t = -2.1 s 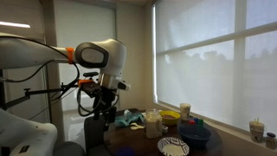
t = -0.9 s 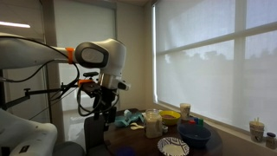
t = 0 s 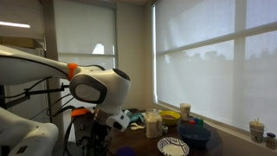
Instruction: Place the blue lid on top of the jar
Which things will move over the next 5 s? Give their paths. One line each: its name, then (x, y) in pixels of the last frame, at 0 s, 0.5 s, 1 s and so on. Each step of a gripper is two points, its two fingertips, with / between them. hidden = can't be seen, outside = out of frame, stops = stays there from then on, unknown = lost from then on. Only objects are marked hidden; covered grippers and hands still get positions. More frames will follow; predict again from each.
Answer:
blue lid: (126, 152) (126, 152) (126, 152) hidden hidden (126, 152) (126, 152) hidden hidden hidden (147, 112)
gripper: outside/(89, 144) outside/(92, 144) outside/(105, 150) outside/(114, 147) outside/(119, 145) outside/(121, 154) (121, 153)/(121, 150) (124, 146)/(124, 146) (128, 134)/(128, 134) (129, 133)/(129, 133) (142, 111)/(142, 111)

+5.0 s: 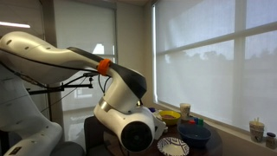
blue lid: (147, 112) (151, 103) hidden hidden hidden hidden hidden hidden hidden hidden hidden
gripper: (142, 111)/(142, 111) (146, 101)/(146, 101) (148, 107)/(148, 107) (149, 106)/(149, 106) (149, 106)/(149, 106) (148, 107)/(148, 107) (148, 107)/(148, 107) (148, 109)/(148, 108) (147, 111)/(147, 110) (150, 111)/(150, 110) (152, 111)/(152, 110)

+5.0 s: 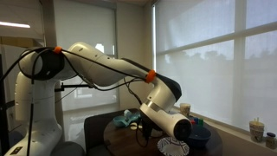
gripper: (152, 111)/(152, 110) (152, 113)/(152, 110) (152, 114)/(152, 109) (152, 113)/(151, 101) (152, 113)/(150, 100) (152, 113)/(150, 99) (152, 113)/(150, 99) (151, 112)/(149, 98) (150, 113)/(148, 99) stops

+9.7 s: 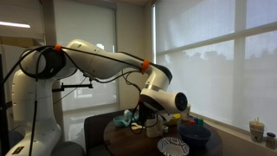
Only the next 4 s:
gripper: (145, 114)/(145, 101) (144, 116)/(145, 102) (144, 116)/(144, 102) (146, 109)/(142, 95) (147, 104)/(142, 92) (146, 106)/(139, 95) (150, 100)/(139, 93) (156, 91)/(145, 87) (158, 87)/(147, 83)

